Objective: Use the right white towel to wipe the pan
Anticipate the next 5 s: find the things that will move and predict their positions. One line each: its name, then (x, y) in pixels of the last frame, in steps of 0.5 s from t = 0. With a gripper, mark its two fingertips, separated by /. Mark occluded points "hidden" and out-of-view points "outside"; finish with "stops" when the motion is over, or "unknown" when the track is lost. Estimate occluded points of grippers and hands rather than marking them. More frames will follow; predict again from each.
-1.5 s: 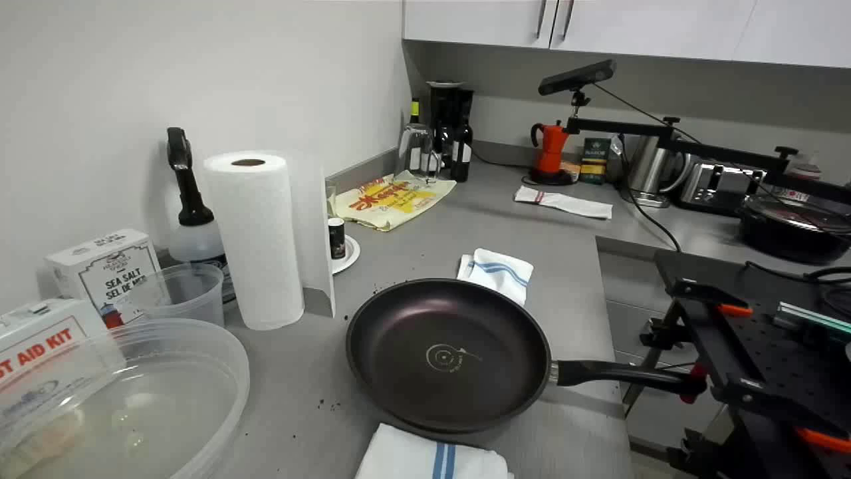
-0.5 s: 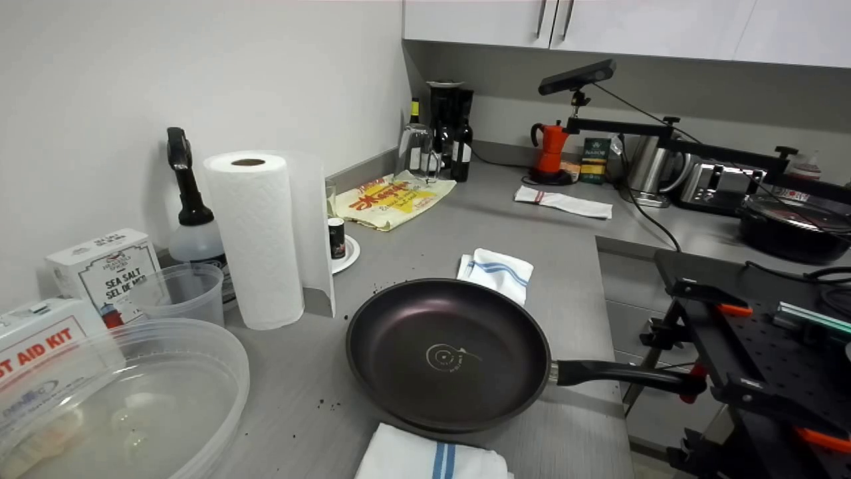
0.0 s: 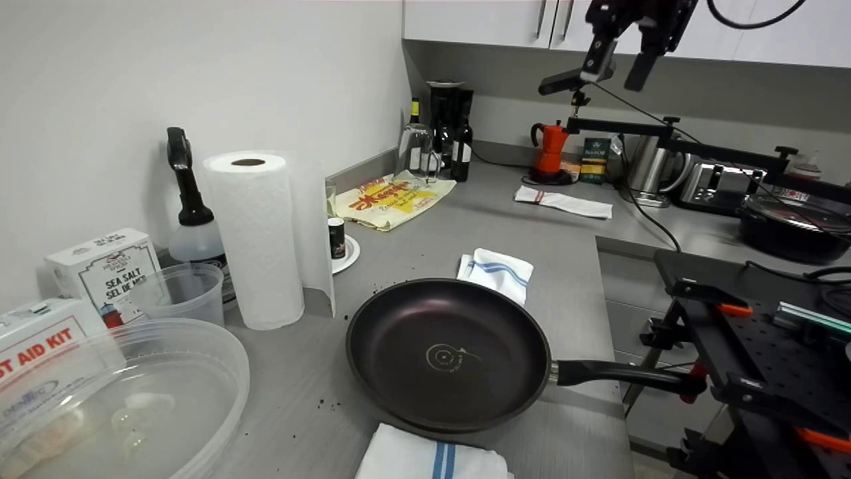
gripper: (628, 88)/(588, 80) (577, 138)/(531, 138) (543, 158)/(500, 157) (533, 182)/(493, 182) (530, 208)/(492, 210) (529, 226)/(492, 230) (524, 239)/(489, 244) (521, 252)/(486, 259) (521, 269)/(487, 278) (511, 275)/(489, 280) (502, 275)/(495, 277)

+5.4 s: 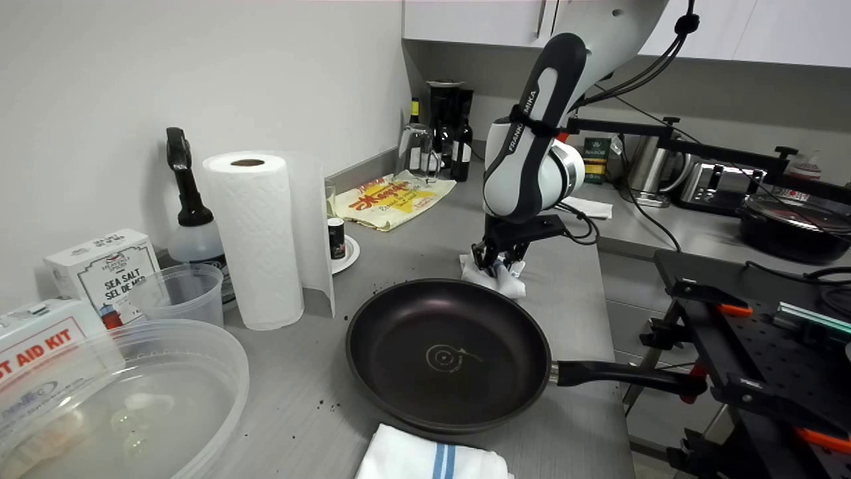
white towel with blue stripes: (493, 277) (493, 277) (491, 276) (486, 273) (479, 268) (468, 255) (453, 232) (438, 208) (450, 225) (468, 252) (487, 279)
gripper: (503, 275)/(494, 277) (504, 275)/(492, 277) (506, 274)/(489, 277) (505, 274)/(489, 277) (494, 270)/(489, 271) (476, 253)/(472, 254) (456, 208)/(451, 208) (446, 193)/(441, 193) (455, 223)/(450, 224) (491, 248)/(487, 251) (494, 264)/(491, 267)

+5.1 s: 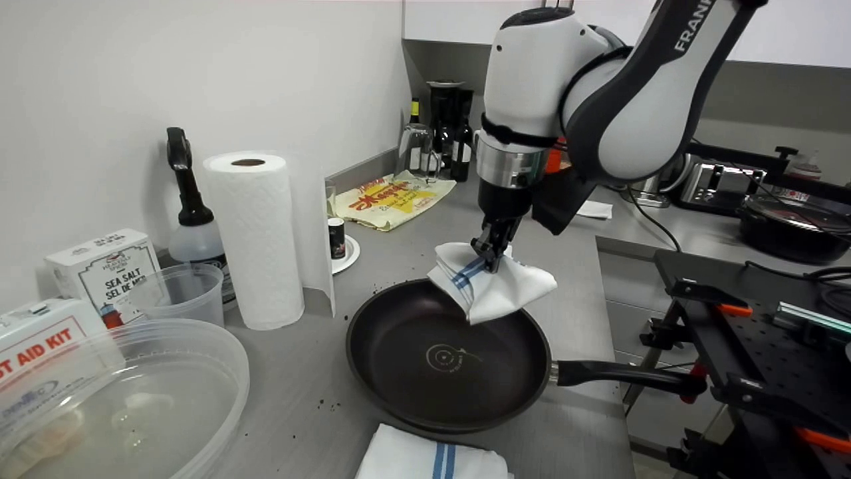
white towel with blue stripes: (489, 282) (471, 286) (453, 290) (453, 288) (451, 289) (452, 290) (456, 294) (459, 298) (461, 305) (463, 315) (454, 334)
gripper: (492, 266)/(489, 270) (470, 281)/(467, 285) (457, 277)/(454, 281) (459, 276)/(455, 279) (457, 279)/(453, 282) (459, 280)/(455, 283) (462, 285)/(458, 288) (467, 288)/(463, 291) (468, 292)/(464, 295) (472, 316)/(468, 320) (463, 326)/(459, 329)

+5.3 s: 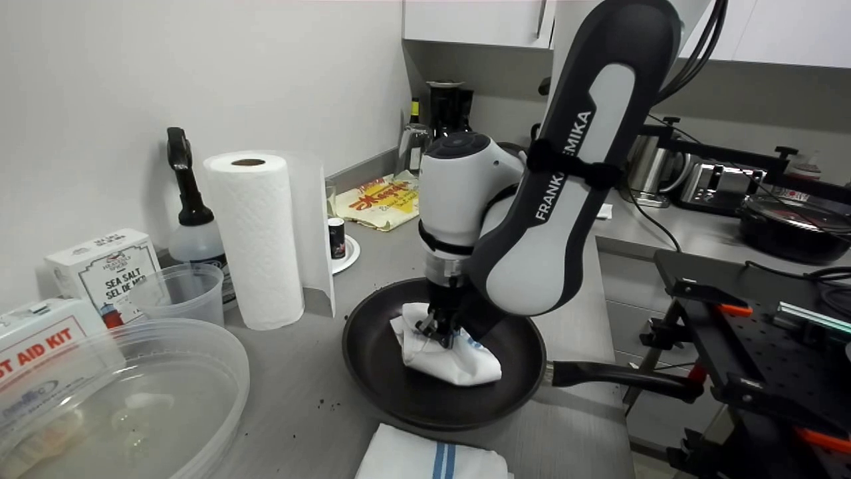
white towel with blue stripes: (444, 347) (432, 376) (429, 386) (426, 388) (417, 373) (407, 331) (441, 239) (473, 184) (490, 212) (494, 246) (498, 267)
gripper: (451, 341)/(447, 344) (438, 375)/(433, 379) (435, 390)/(429, 394) (431, 395)/(424, 398) (423, 389)/(415, 391) (416, 320)/(409, 321) (449, 205)/(443, 206) (483, 176)/(478, 176) (500, 208)/(495, 209) (499, 241)/(494, 242) (505, 266)/(501, 267)

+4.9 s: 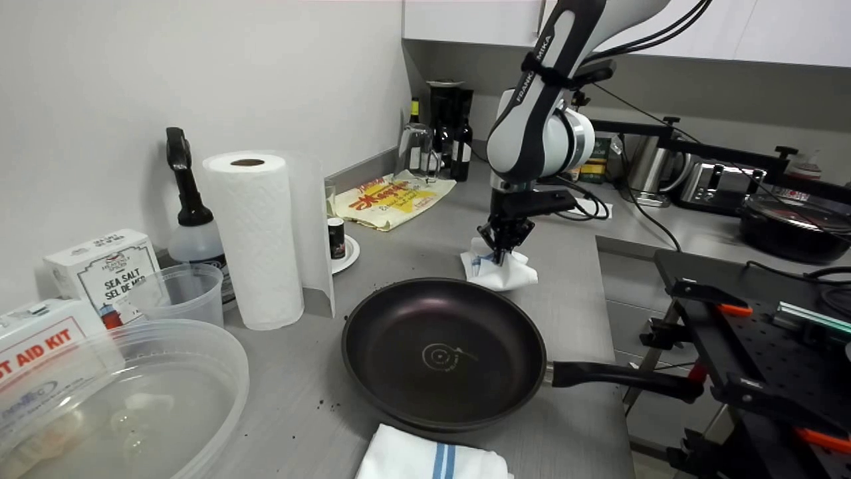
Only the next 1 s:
gripper: (504, 263)/(500, 264) (506, 269)/(496, 271) (507, 239)/(479, 244)

